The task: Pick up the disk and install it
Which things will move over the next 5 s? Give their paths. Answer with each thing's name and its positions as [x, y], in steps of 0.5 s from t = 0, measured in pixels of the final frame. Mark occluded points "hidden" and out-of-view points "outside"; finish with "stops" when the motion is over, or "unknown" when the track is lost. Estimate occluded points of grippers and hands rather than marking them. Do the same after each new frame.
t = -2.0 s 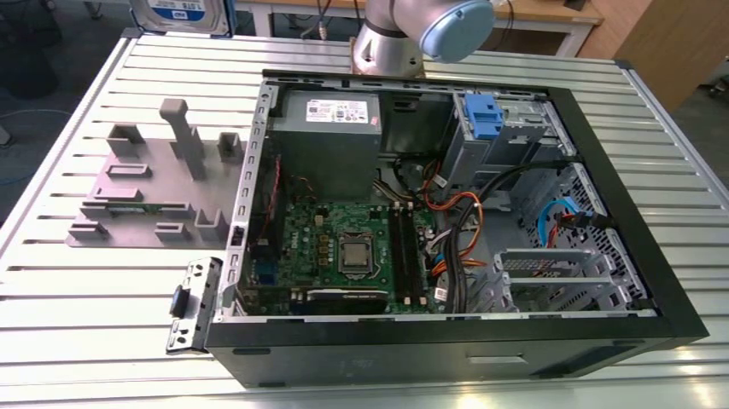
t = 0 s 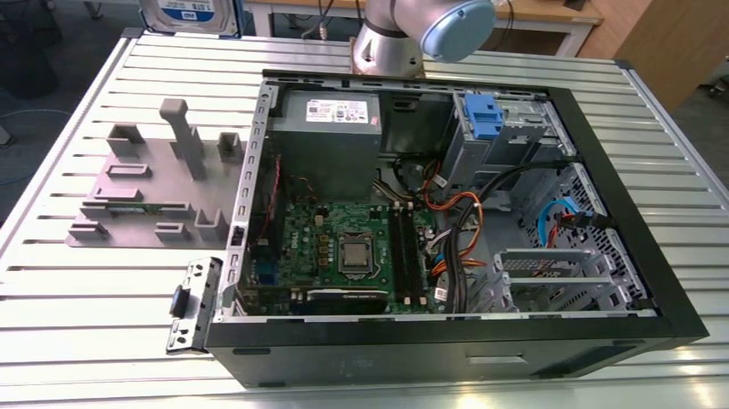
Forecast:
hard disk in blue caddy: [191, 16] [193, 16] [196, 16] [198, 16] [200, 16] [202, 16] [203, 16] [205, 16] stops

